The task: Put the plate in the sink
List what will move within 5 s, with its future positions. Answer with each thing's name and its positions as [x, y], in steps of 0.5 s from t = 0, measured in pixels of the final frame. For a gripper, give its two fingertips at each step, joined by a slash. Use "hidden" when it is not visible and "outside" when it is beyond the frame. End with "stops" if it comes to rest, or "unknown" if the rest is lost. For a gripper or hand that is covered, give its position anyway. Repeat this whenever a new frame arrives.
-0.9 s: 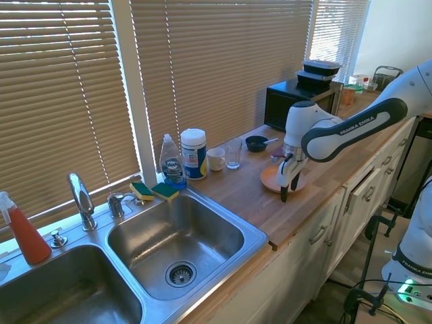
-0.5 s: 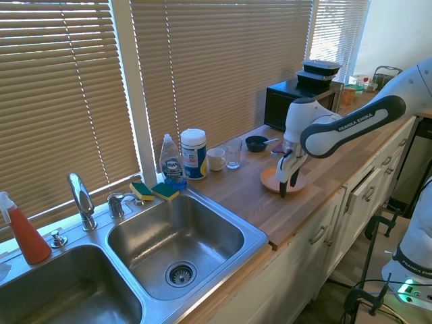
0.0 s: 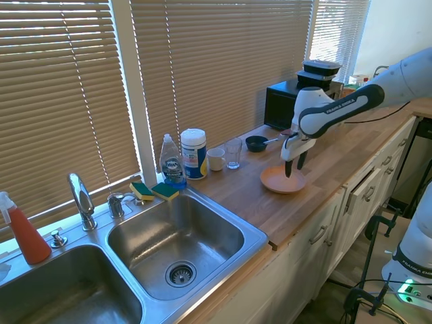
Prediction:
orange plate: [283, 180] [283, 180] [283, 180] [283, 180] [282, 180] [281, 181] [269, 182] [251, 183] [233, 184] [203, 221] [183, 245]
gripper: [298, 172]/[287, 179] [301, 169]/[290, 174] [296, 174]/[285, 177] [297, 175]/[288, 177] [295, 176]/[290, 177] [291, 177]/[291, 177] [289, 175]/[289, 175] [275, 166]/[275, 166] [248, 173]/[248, 173] [213, 199]/[213, 199] [193, 226]/[193, 226]

